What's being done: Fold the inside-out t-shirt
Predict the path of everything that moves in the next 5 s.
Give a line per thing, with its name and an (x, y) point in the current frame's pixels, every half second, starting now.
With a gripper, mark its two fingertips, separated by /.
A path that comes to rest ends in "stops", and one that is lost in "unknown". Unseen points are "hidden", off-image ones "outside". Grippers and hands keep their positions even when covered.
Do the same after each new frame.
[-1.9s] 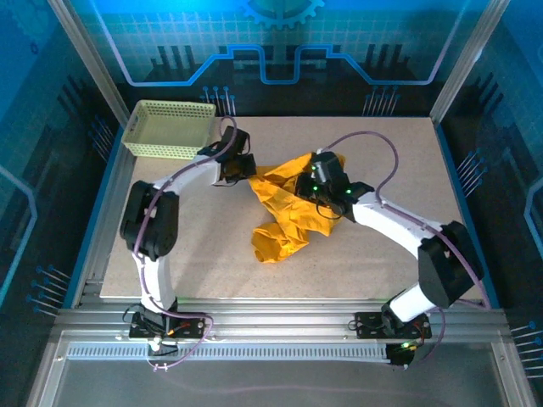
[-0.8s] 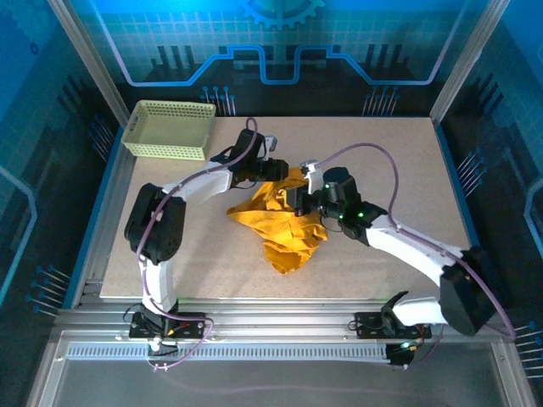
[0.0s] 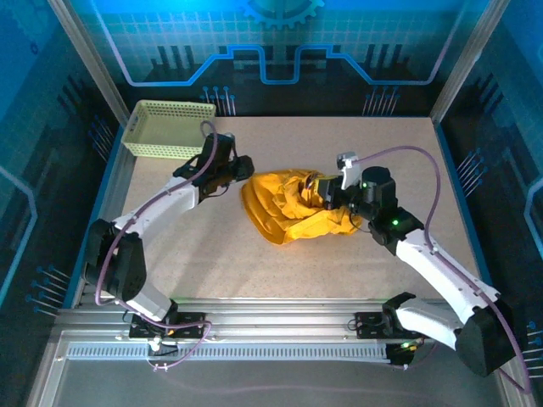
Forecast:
yellow t-shirt: (299, 204) (301, 215) (298, 186) (296, 167) (296, 208) (299, 205) (299, 204) (299, 204) (296, 201) (293, 201) (294, 197)
robot's left gripper: (237, 169)/(249, 166) (280, 190)/(299, 190) (283, 186)/(283, 186) (236, 124)/(236, 124) (236, 188)/(242, 186) (263, 189)/(290, 202) (263, 190)/(283, 203) (269, 179)/(269, 179) (281, 142)/(282, 142) (280, 145)/(280, 145) (274, 143)/(274, 143)
robot's right gripper: (318, 180)/(318, 180) (315, 197)/(316, 197) (322, 193)/(322, 193) (346, 144)/(347, 144) (323, 185)/(323, 185) (320, 162)/(320, 162) (321, 159)/(322, 160) (326, 162)/(327, 163) (320, 160)/(337, 162) (289, 201)/(307, 197) (301, 195)/(302, 195)

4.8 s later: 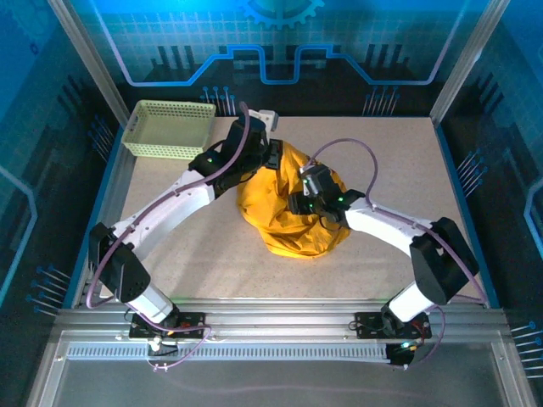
yellow t-shirt: (293, 201) (295, 192) (295, 199) (295, 211) stops
robot's left gripper: (278, 145)/(279, 145) (253, 130)/(253, 130) (248, 117)/(250, 117) (241, 188)/(270, 193) (276, 204)/(297, 207) (283, 205)/(283, 205) (285, 203)/(285, 203) (270, 201)/(270, 201) (267, 200)/(268, 200) (264, 208)/(268, 208) (265, 207)/(269, 207)
robot's right gripper: (293, 201)/(307, 198) (315, 172)/(316, 172) (321, 160)/(322, 160) (299, 177)/(300, 177) (295, 176)/(295, 176) (305, 167)/(318, 167) (299, 205)/(315, 204) (320, 193)/(321, 193) (319, 188)/(323, 188) (299, 189)/(312, 187) (290, 203)/(299, 202)

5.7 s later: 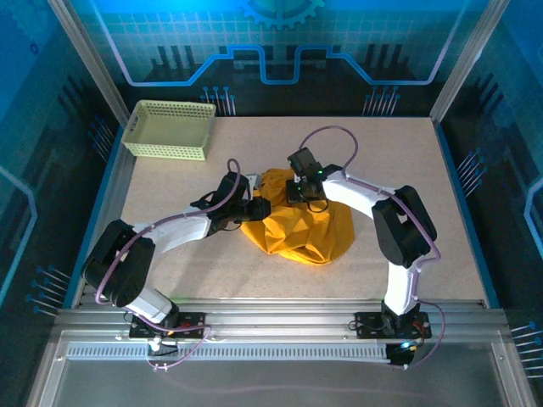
robot's left gripper: (265, 208)/(269, 207) (258, 194)/(267, 193) (269, 191)/(288, 200) (282, 196)/(296, 205) (289, 201)/(298, 207) (294, 203)/(294, 203) (281, 188)/(281, 188) (281, 190)/(281, 190) (271, 187)/(271, 187) stops
robot's right gripper: (294, 195)/(295, 195) (304, 185)/(305, 185) (297, 191)/(297, 191) (293, 191)/(294, 191) (295, 190)/(295, 190) (297, 190)/(297, 190) (307, 194)/(323, 192) (299, 203)/(303, 202) (304, 211)/(317, 208) (289, 204)/(293, 202) (280, 207)/(284, 206)

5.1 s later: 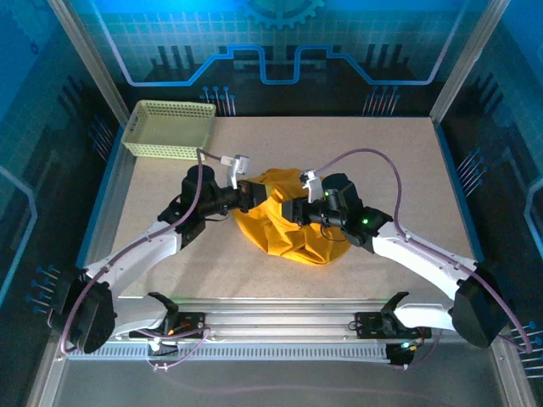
robot's left gripper: (272, 188)/(272, 188) (273, 189)/(273, 189) (273, 190)/(273, 190) (272, 185)/(272, 185) (269, 186)/(281, 187) (281, 201)/(300, 212) (291, 205)/(291, 205) (289, 200)/(289, 200) (291, 201)/(291, 201) (292, 202)/(292, 202) (264, 180)/(279, 182)
robot's right gripper: (280, 206)/(286, 204) (282, 203)/(290, 201) (281, 199)/(289, 198) (299, 193)/(299, 193) (319, 190)/(319, 190) (309, 195)/(310, 195) (305, 194)/(309, 193) (304, 211)/(314, 209) (292, 210)/(303, 207) (297, 201)/(298, 201) (349, 195)/(349, 195)

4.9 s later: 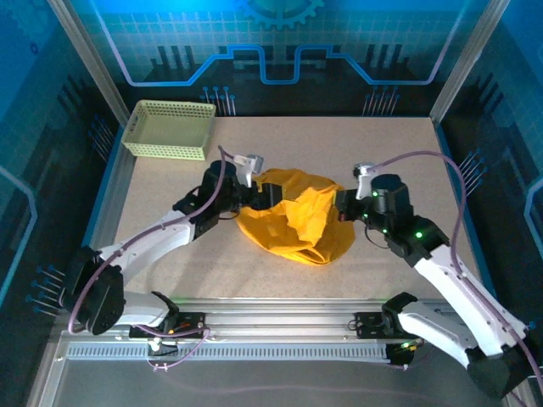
yellow t-shirt: (296, 215) (298, 216) (300, 217) (297, 205) (292, 188) (290, 208) (290, 208) (291, 210) stops
robot's left gripper: (270, 187)/(284, 190) (275, 195)/(292, 197) (278, 205)/(297, 209) (286, 193)/(286, 193) (269, 107)/(271, 107) (273, 199)/(298, 211) (289, 202)/(308, 209) (300, 202)/(301, 202) (305, 209)/(305, 209) (303, 204)/(303, 204) (303, 204)/(303, 204)
robot's right gripper: (336, 193)/(337, 193) (370, 224)/(370, 224) (372, 230)/(373, 230) (376, 207)/(377, 207) (350, 187)/(350, 187) (316, 188)/(316, 188) (310, 187)/(311, 187) (320, 184)/(320, 184) (321, 181)/(334, 182) (313, 207)/(321, 205) (308, 202)/(314, 201)

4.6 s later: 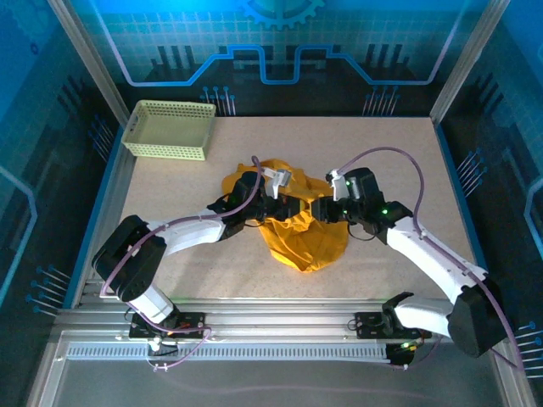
yellow t-shirt: (292, 213) (292, 213) (292, 213) (296, 214) (302, 215) (297, 214) (286, 211) (275, 208) stops
robot's left gripper: (303, 204)/(303, 204) (303, 204)/(303, 204) (290, 203)/(301, 206) (269, 194)/(292, 200) (228, 180)/(255, 176) (240, 155)/(240, 155) (296, 158)/(297, 158) (279, 199)/(301, 201) (263, 199)/(288, 199) (279, 184)/(301, 182) (286, 194)/(287, 194)
robot's right gripper: (312, 207)/(319, 206) (309, 202)/(312, 201) (322, 189)/(322, 189) (365, 204)/(366, 204) (383, 215)/(383, 215) (354, 201)/(355, 202) (351, 187)/(353, 188) (343, 193)/(358, 199) (320, 205)/(335, 208) (318, 192)/(332, 195) (326, 189)/(327, 189)

